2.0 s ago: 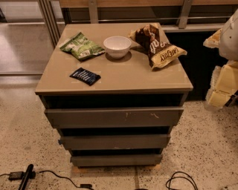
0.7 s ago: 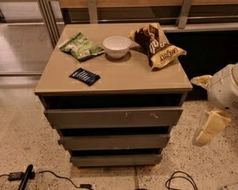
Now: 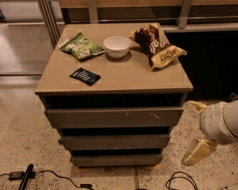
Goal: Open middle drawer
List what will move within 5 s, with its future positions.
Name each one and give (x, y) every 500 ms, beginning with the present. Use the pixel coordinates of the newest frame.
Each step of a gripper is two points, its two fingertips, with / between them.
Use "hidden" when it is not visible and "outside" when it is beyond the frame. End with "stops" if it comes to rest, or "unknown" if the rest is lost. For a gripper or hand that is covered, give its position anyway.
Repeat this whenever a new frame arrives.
robot gripper: (187, 102)/(184, 163) (178, 111)/(176, 168) (172, 113)/(170, 169) (164, 120)/(161, 172) (155, 127)/(152, 175) (148, 132)/(145, 176) (147, 131)/(141, 173) (151, 128)/(143, 169) (149, 129)/(140, 167) (145, 130)/(137, 168) (144, 131)/(135, 167)

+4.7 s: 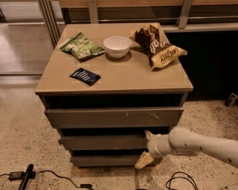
gray drawer: (115, 139) (115, 139) (115, 139) (115, 141) (115, 143) stops
robot gripper: (145, 131)/(136, 168) (144, 132)/(135, 167) (143, 132)/(133, 159) (141, 135)/(136, 149) (139, 138)/(136, 147) (138, 140)/(136, 148) (138, 140)/(136, 148) (138, 140)/(135, 148) (140, 136)/(134, 158) (141, 133)/(133, 165) (140, 140)/(135, 157)

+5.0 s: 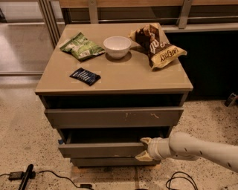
robot gripper: (140, 140)/(135, 157) (148, 156)/(146, 162) (147, 156)/(146, 165) (142, 147)/(139, 166) (138, 138)/(133, 167) (138, 133)/(132, 167) (138, 128)/(132, 167) (139, 130)/(132, 169) (139, 131)/(133, 170) (139, 134)/(133, 167) (135, 140)/(132, 156)

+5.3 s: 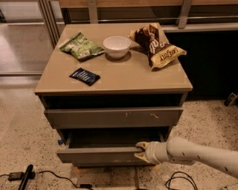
gray drawer: (115, 147) (115, 148) (115, 148) (115, 148) (115, 149) (115, 151) (115, 153) stops
robot gripper: (136, 145)/(134, 154) (138, 145)/(135, 160) (142, 137)/(136, 173) (140, 142)/(135, 166) (139, 147)/(137, 159) (140, 154)/(138, 163) (141, 157)/(139, 166) (141, 154)/(138, 167) (145, 145)/(140, 175) (148, 142)/(142, 179) (147, 149)/(142, 174)

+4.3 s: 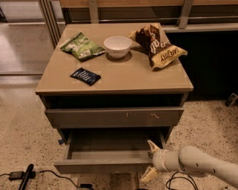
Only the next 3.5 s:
gray drawer: (115, 153) (115, 153) (115, 154) (115, 155) (115, 156) (115, 158) stops
robot gripper: (148, 140)/(142, 181) (147, 147)/(142, 176) (146, 153)/(143, 170) (145, 159)/(143, 168) (146, 162)/(144, 171) (146, 165)/(144, 174) (146, 166)/(144, 175) (149, 160)/(144, 182)

